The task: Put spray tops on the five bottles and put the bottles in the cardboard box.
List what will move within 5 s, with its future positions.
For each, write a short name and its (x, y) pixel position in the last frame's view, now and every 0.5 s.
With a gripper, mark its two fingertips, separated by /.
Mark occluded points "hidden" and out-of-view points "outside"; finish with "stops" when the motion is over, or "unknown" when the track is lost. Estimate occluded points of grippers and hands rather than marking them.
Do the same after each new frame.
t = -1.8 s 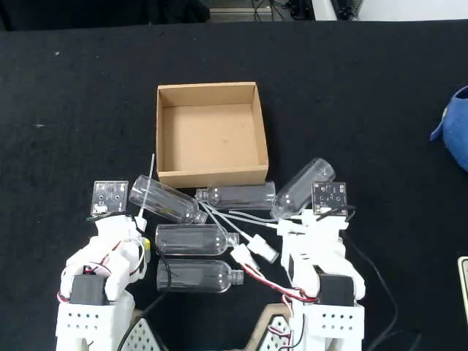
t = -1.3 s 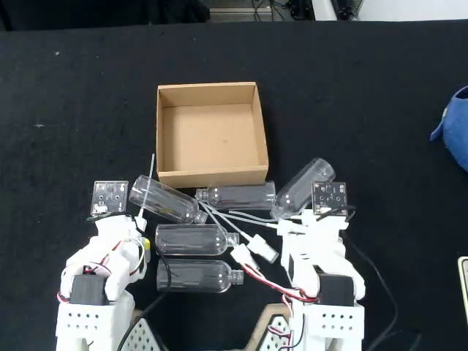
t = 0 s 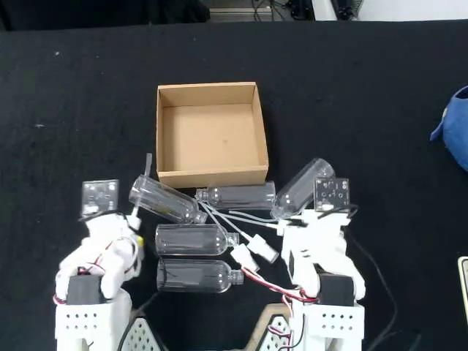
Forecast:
white spray top with tube: (136, 208) (119, 208) (119, 208) (119, 208) (119, 208) (117, 208) (110, 206) (110, 206) (109, 206) (102, 198) (87, 176)
left gripper: (127, 238)/(139, 241) (95, 232)/(105, 235) (97, 226)/(113, 231) (101, 227)/(125, 236) (101, 222)/(127, 233) (101, 225)/(121, 235) (84, 207)/(103, 213) (76, 198)/(101, 207) (90, 212)/(120, 227) (87, 208)/(111, 218) (81, 196)/(97, 200)
right gripper: (312, 233)/(320, 233) (324, 221)/(332, 221) (327, 214)/(336, 213) (311, 215)/(320, 213) (306, 217)/(314, 215) stops

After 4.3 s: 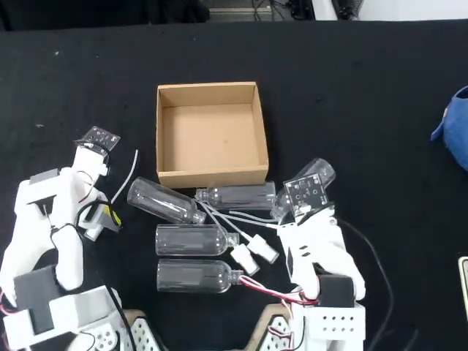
clear plastic bottle: (165, 201) (165, 201) (165, 201) (165, 201) (165, 201) (165, 202) (165, 203) (165, 203) (165, 203) (165, 203) (166, 212)
clear plastic bottle: (198, 276) (198, 276) (198, 276) (198, 276) (198, 276) (198, 276) (198, 276) (198, 276) (198, 276) (198, 276) (199, 285)
white spray top with tube: (109, 206) (91, 187) (85, 156) (191, 160) (247, 213) (264, 239) (263, 235) stops
left gripper: (91, 212)/(119, 225) (82, 202)/(100, 208) (83, 182)/(99, 184) (173, 186)/(185, 194) (223, 229)/(237, 243) (195, 225)/(215, 240) (133, 191)/(160, 206) (106, 179)/(142, 196) (88, 172)/(135, 179) (86, 179)/(144, 180) (80, 203)/(134, 212)
right gripper: (306, 217)/(314, 215) (306, 217)/(314, 215) (314, 213)/(323, 212) (349, 207)/(357, 208) (357, 205)/(366, 207) stops

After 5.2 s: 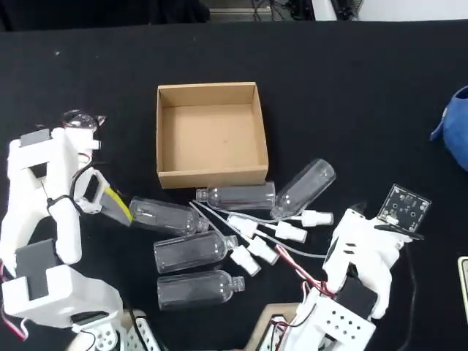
clear plastic bottle: (167, 216) (169, 206) (169, 206) (169, 206) (173, 204) (177, 203) (168, 211) (123, 212) (74, 202) (70, 202) (67, 203)
clear plastic bottle: (238, 197) (238, 197) (238, 197) (238, 197) (243, 195) (248, 193) stops
left gripper: (77, 212)/(130, 224) (104, 194)/(135, 228) (138, 190)/(155, 224) (146, 189)/(157, 225) (149, 191)/(157, 225) (152, 195)/(157, 227) (143, 203)/(147, 235) (98, 206)/(106, 234) (52, 200)/(70, 227) (60, 195)/(87, 224) (64, 186)/(92, 211)

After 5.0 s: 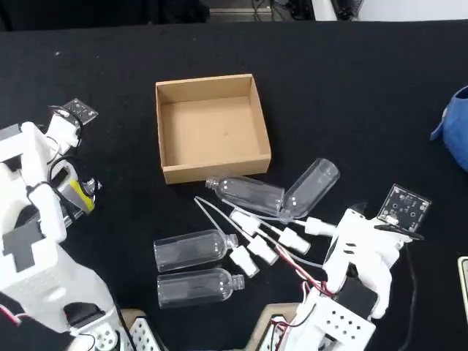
clear plastic bottle: (67, 203) (61, 198) (71, 185) (94, 180) (102, 184) (102, 185) (104, 186) (104, 186) (107, 182) (128, 181) (139, 176)
left gripper: (64, 186)/(92, 211) (60, 186)/(86, 205) (62, 172)/(96, 177) (79, 164)/(115, 161) (85, 173)/(121, 162) (85, 173)/(120, 161) (86, 174)/(121, 162) (85, 172)/(121, 161) (86, 165)/(124, 157) (107, 166)/(146, 161) (118, 162)/(158, 159)
right gripper: (356, 204)/(365, 205) (356, 204)/(365, 205) (342, 194)/(351, 195) (327, 190)/(338, 190) (297, 162)/(311, 161) (274, 164)/(290, 160) (270, 169)/(286, 166) (273, 173)/(289, 170) (278, 179)/(295, 175) (294, 201)/(312, 192) (310, 223)/(329, 209)

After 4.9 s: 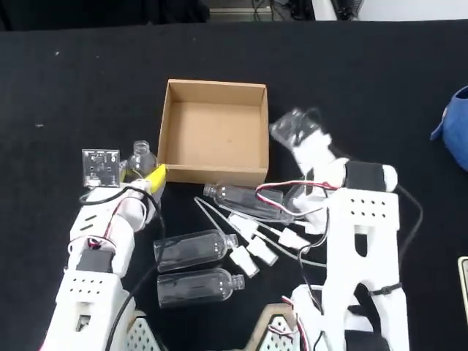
clear plastic bottle: (145, 180) (115, 159) stops
white spray top with tube: (298, 222) (298, 222) (298, 222) (289, 227) (284, 233) (284, 233) (312, 219) (340, 205) (367, 192) (390, 212) (414, 232)
white spray top with tube: (275, 231) (275, 231) (275, 231) (273, 233) (268, 236) (268, 236) (265, 234) (263, 233) stops
left gripper: (124, 167)/(165, 165) (94, 143)/(134, 137) stops
right gripper: (307, 219)/(326, 206) (322, 238)/(339, 222) (313, 240)/(328, 221) (312, 245)/(329, 226) (332, 248)/(348, 230) (303, 252)/(316, 233) (327, 242)/(339, 227) (351, 232)/(363, 221) (376, 222)/(386, 216) (386, 237)/(395, 230) (396, 253)/(405, 244)

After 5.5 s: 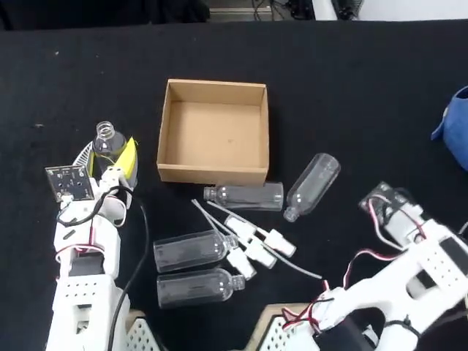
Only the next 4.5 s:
clear plastic bottle: (113, 159) (113, 159) (113, 159) (113, 159) (113, 159) (113, 159) (113, 159) (113, 159) (113, 159) (115, 140)
white spray top with tube: (437, 252) (429, 250) (420, 250) (408, 256) (407, 254) (406, 253) (405, 259) (404, 265) (404, 269) (362, 139)
left gripper: (93, 143)/(132, 137) (93, 143)/(132, 137) (93, 143)/(132, 137) (93, 143)/(132, 137) (92, 143)/(132, 137) (92, 143)/(132, 137) (92, 143)/(132, 137) (92, 143)/(132, 137) (92, 143)/(132, 137) (92, 122)/(135, 119)
right gripper: (407, 268)/(414, 259) (402, 268)/(407, 257) (392, 263)/(396, 253) (382, 257)/(389, 249) (385, 246)/(394, 241) (387, 239)/(398, 235) (387, 244)/(397, 239) (386, 250)/(397, 244) (386, 250)/(396, 243) (354, 139)/(371, 137)

